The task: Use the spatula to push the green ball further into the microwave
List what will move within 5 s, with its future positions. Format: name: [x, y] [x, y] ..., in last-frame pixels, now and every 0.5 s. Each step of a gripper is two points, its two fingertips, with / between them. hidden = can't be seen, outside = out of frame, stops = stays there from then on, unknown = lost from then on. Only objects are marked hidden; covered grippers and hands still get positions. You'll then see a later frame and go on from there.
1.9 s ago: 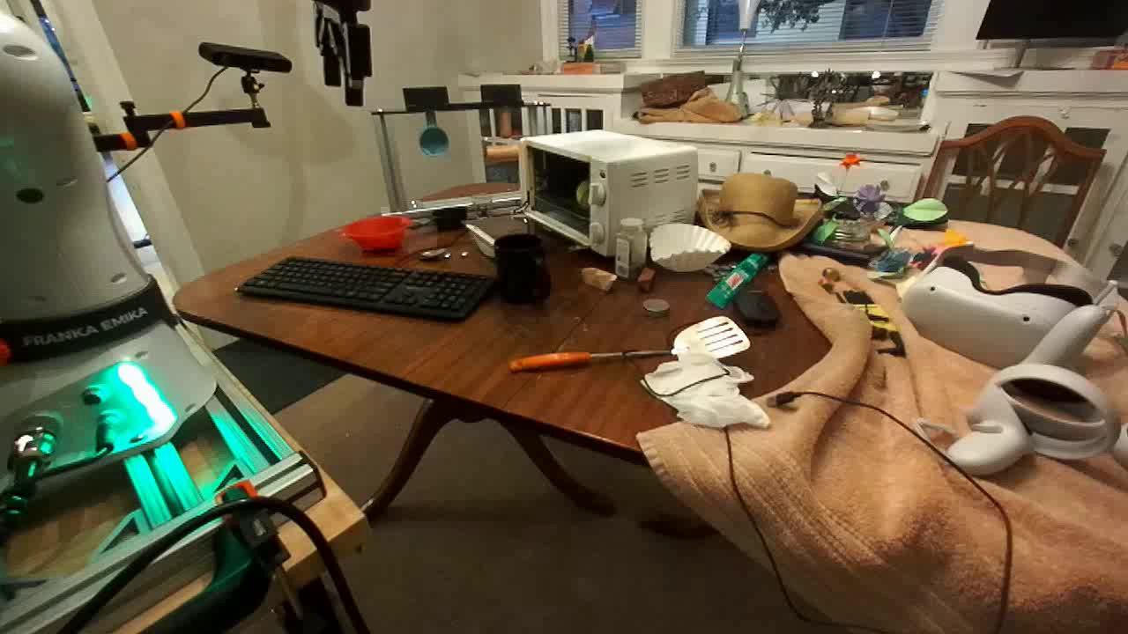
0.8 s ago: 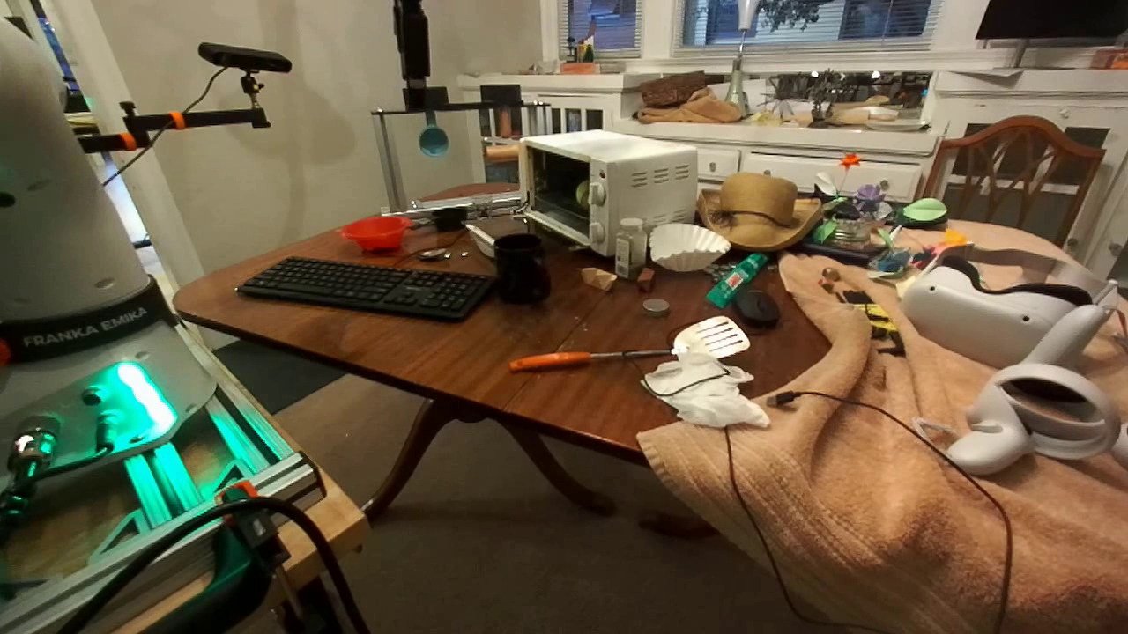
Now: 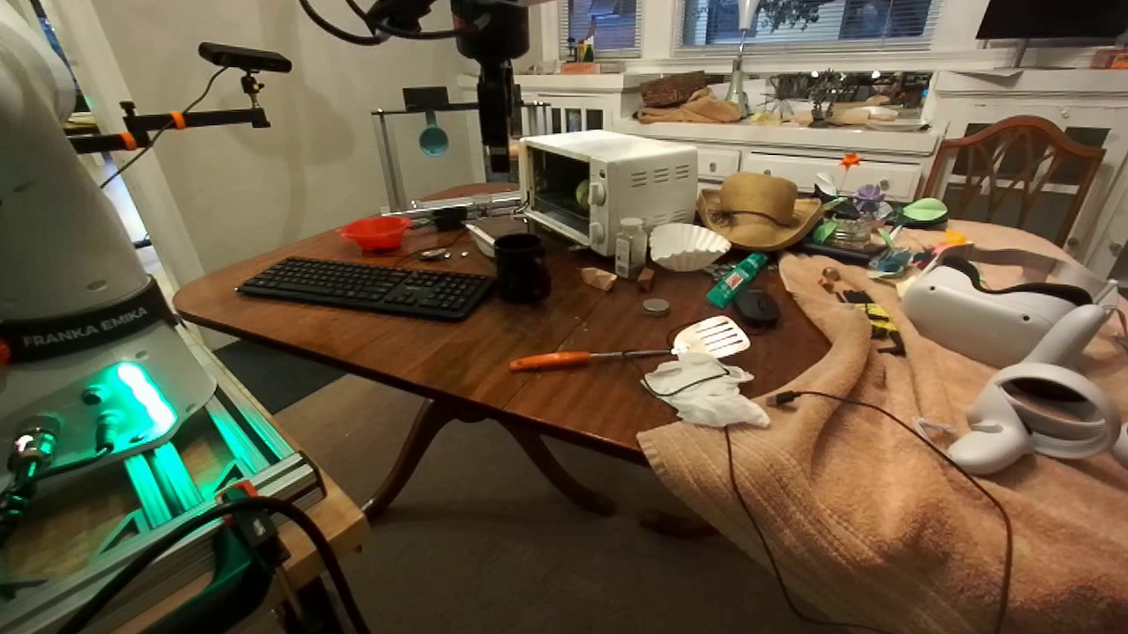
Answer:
gripper: [502, 172]/[504, 139] [537, 239]/[539, 201] [537, 270]/[540, 231] [533, 297]/[534, 258] [551, 328]/[548, 285] [568, 363]/[562, 318] [561, 380]/[555, 333] [554, 376]/[548, 338] [552, 373]/[546, 341] [553, 370]/[548, 349] [553, 368]/[550, 353]

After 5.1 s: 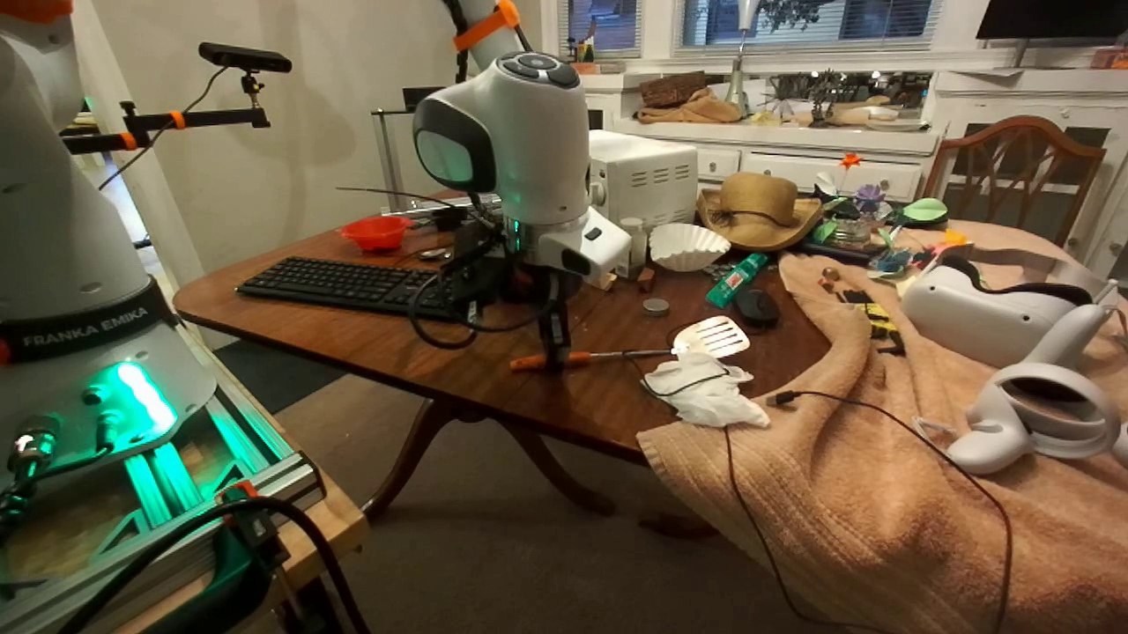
orange-handled spatula: [638, 350] [638, 354] [608, 387] [583, 369] [532, 352] [509, 331] [516, 328] [525, 314] [522, 278] [490, 217] [461, 204]
crumpled white tissue: [703, 389] [702, 389] [694, 419] [688, 419] [686, 417] stops
gripper: [554, 368]/[550, 354] [555, 369]/[553, 359] [512, 391]/[513, 382] [487, 366]/[489, 360] [444, 336]/[447, 332] [421, 305]/[425, 302] [425, 289]/[433, 287] [426, 275]/[437, 275] [423, 256]/[429, 253] [406, 217]/[408, 213] [390, 181]/[388, 178]

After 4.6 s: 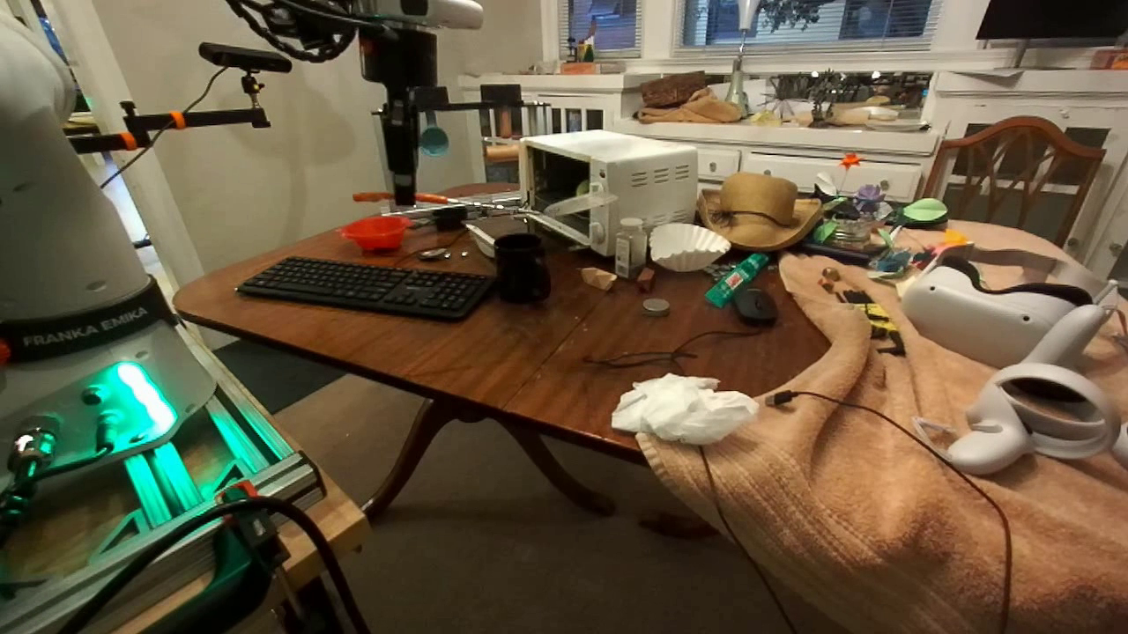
orange-handled spatula: [483, 204] [455, 204] [428, 204] [405, 204] [415, 205] [444, 203] [468, 200] [482, 198] [489, 197] stops
gripper: [407, 205]/[408, 202] [384, 179]/[382, 177] [354, 186]/[350, 184] [346, 199]/[342, 197] [352, 200]/[348, 198] [394, 200]/[389, 198] [431, 191]/[426, 189] [443, 189]/[438, 187] [445, 188]/[441, 186] [456, 186]/[452, 184] [451, 180]/[448, 178]

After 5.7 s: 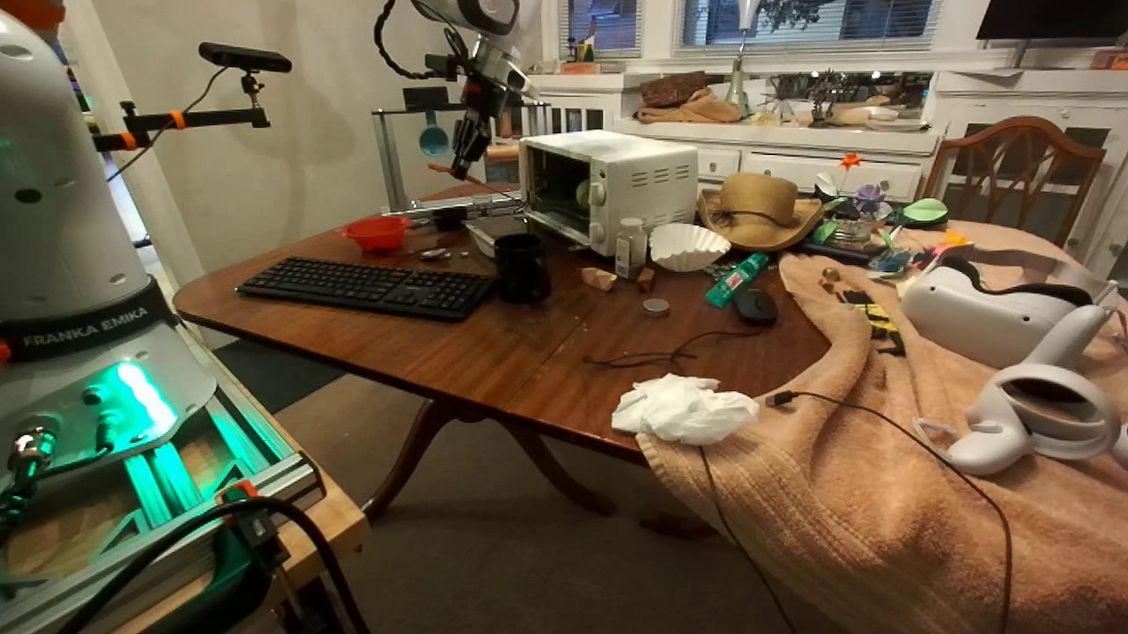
orange-handled spatula: [504, 190] [512, 192] [519, 194] [525, 195] [527, 195] [530, 194] [536, 195] [541, 196] [545, 197] [549, 196] [553, 195]
gripper: [460, 179]/[457, 177] [470, 184]/[467, 181] [479, 184]/[476, 182] [487, 185]/[484, 183] [488, 185]/[485, 183] [492, 185]/[490, 183] [505, 190]/[503, 188] [503, 192]/[500, 189] [504, 192]/[501, 190] [513, 190]/[510, 188] [516, 189]/[513, 187]

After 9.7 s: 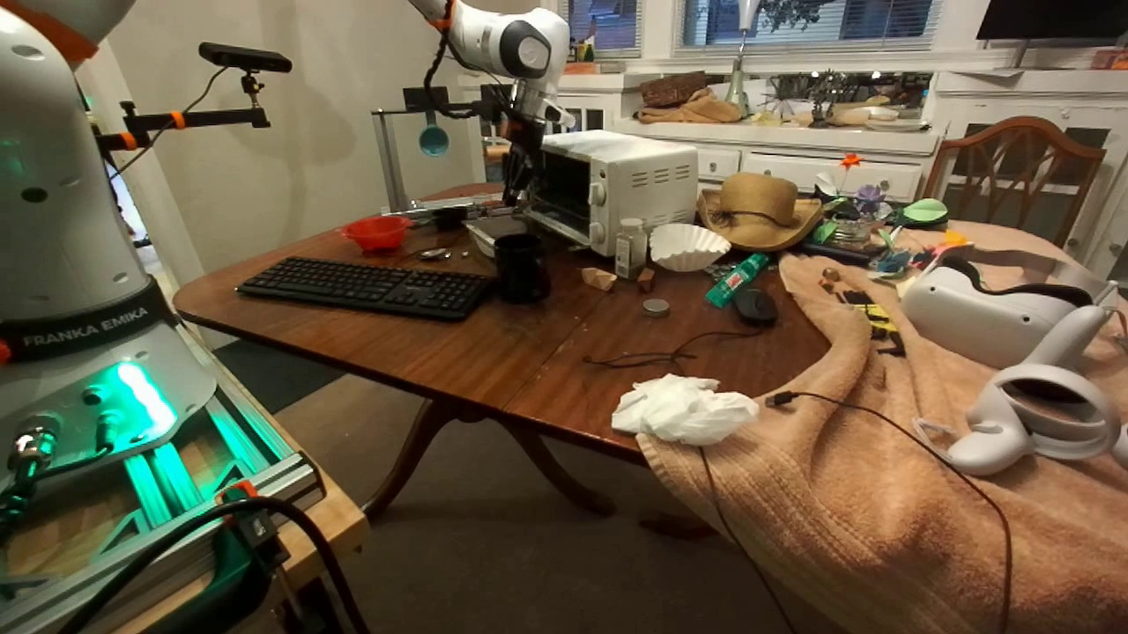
orange-handled spatula: [550, 202] [542, 206] [530, 204] [515, 203] [492, 201] [468, 198] [469, 195] [528, 214] [596, 239] [640, 273] [666, 292]
gripper: [511, 206]/[508, 204] [503, 212]/[500, 209] [491, 207]/[488, 205] [473, 199]/[470, 197] [447, 197]/[444, 195] [419, 188]/[417, 185] [406, 176]/[406, 173] [470, 190]/[471, 186] [530, 227]/[534, 222] [566, 263]/[572, 258] [590, 274]/[597, 268]

